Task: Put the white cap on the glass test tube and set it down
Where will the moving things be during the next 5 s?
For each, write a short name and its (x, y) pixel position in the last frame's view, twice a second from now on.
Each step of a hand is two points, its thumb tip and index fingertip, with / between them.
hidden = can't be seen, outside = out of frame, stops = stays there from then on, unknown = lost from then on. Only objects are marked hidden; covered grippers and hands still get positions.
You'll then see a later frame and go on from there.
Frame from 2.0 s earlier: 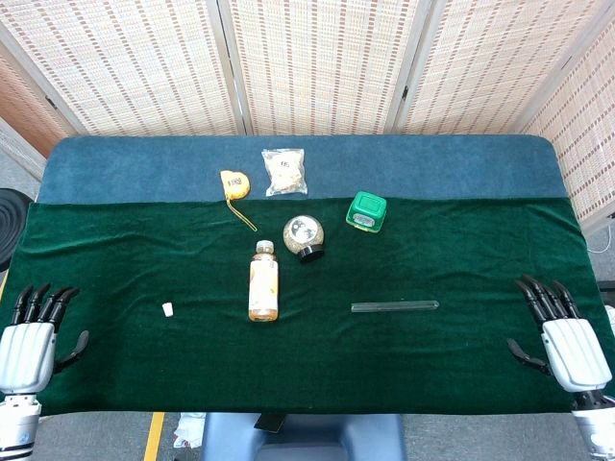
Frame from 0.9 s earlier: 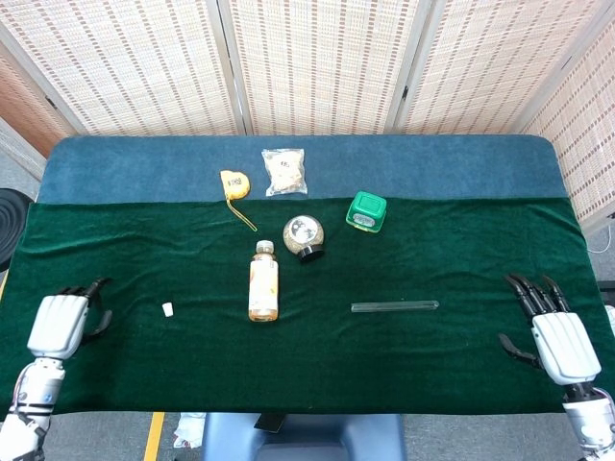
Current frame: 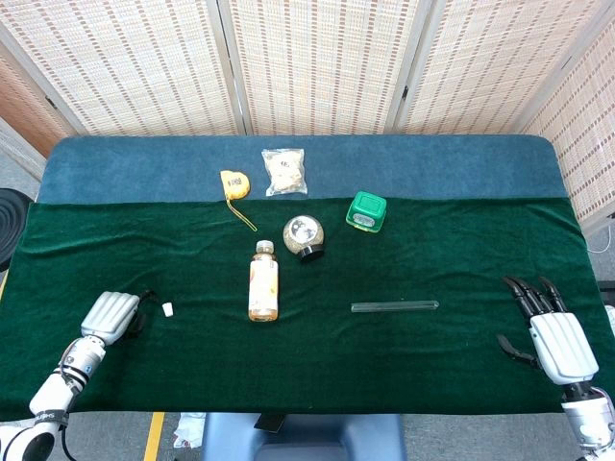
left robot hand: (143, 316)/(156, 295) (153, 319)/(167, 299) (158, 324)/(171, 305) (156, 331)/(171, 311) (152, 332)/(165, 311) (158, 331)/(165, 304) (164, 325)/(168, 306) (166, 323)/(170, 309) (165, 322)/(168, 308) (162, 320)/(164, 304) (158, 321)/(160, 306)
right robot hand: (499, 336)/(504, 279) (500, 336)/(506, 279) (500, 336)/(506, 279) (500, 337)/(506, 279) (501, 338)/(507, 279) (502, 338)/(508, 279) (502, 337)/(509, 279) (503, 337)/(510, 279) (501, 337)/(507, 279) (490, 337)/(491, 280) (445, 333)/(432, 285)

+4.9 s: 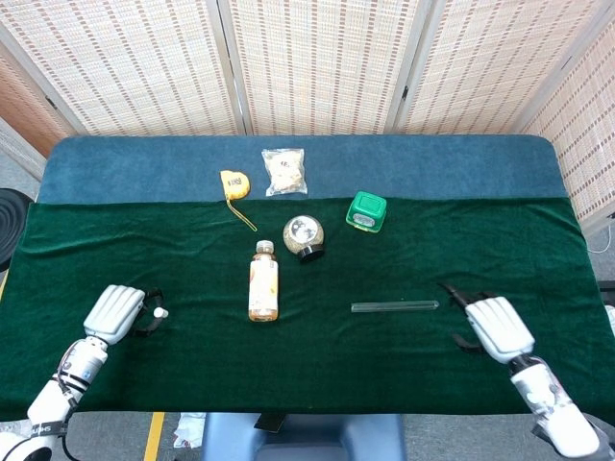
white cap: (160, 313) (159, 318) (159, 320) (159, 321) (157, 323) (156, 313) (179, 295) (207, 294) (226, 302) (234, 306) (240, 308)
glass test tube: (395, 306) (395, 306) (395, 306) (395, 306) (394, 308) (385, 304) (352, 308) (318, 308) (299, 311) (293, 310) (287, 311)
left robot hand: (159, 320)/(160, 304) (158, 324)/(160, 310) (159, 326)/(160, 312) (158, 327)/(159, 313) (156, 328)/(158, 314) (154, 319)/(155, 304) (175, 302)/(176, 287) (203, 302)/(204, 286) (222, 308)/(224, 293) (230, 313)/(233, 297) (236, 316)/(239, 300)
right robot hand: (454, 335)/(440, 283) (409, 323)/(399, 293) (399, 316)/(390, 293) (395, 314)/(387, 294) (391, 313)/(386, 302) (382, 309)/(378, 298) (346, 314)/(344, 302) (308, 314)/(307, 302) (293, 317)/(291, 303) (285, 316)/(284, 303) (279, 317)/(278, 304)

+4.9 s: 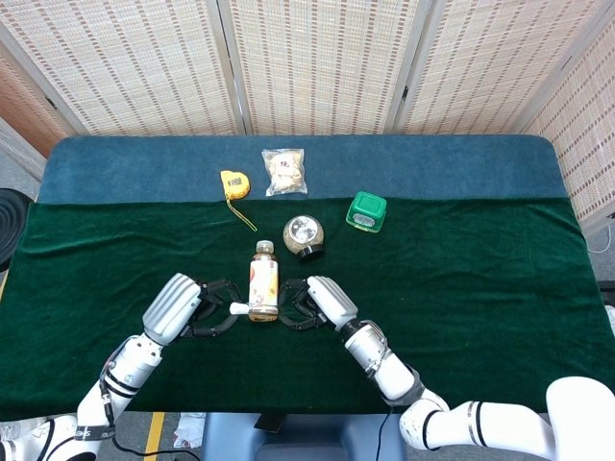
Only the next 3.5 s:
white cap: (239, 308) (241, 308) (243, 311) (246, 312) (260, 314) (308, 316) (330, 316) (332, 320)
glass test tube: (287, 310) (283, 313) (283, 313) (288, 311) (302, 310) (349, 309) (369, 305) (370, 303)
left robot hand: (235, 316)/(238, 300) (237, 316)/(240, 301) (239, 318)/(242, 302) (232, 315)/(242, 287) (220, 311)/(233, 272) (191, 302)/(198, 258) (177, 297)/(181, 254) (173, 297)/(175, 253)
right robot hand: (280, 316)/(279, 303) (275, 319)/(275, 305) (274, 320)/(274, 306) (282, 318)/(282, 305) (302, 316)/(300, 303) (351, 314)/(348, 301) (372, 308)/(366, 292) (378, 303)/(365, 281)

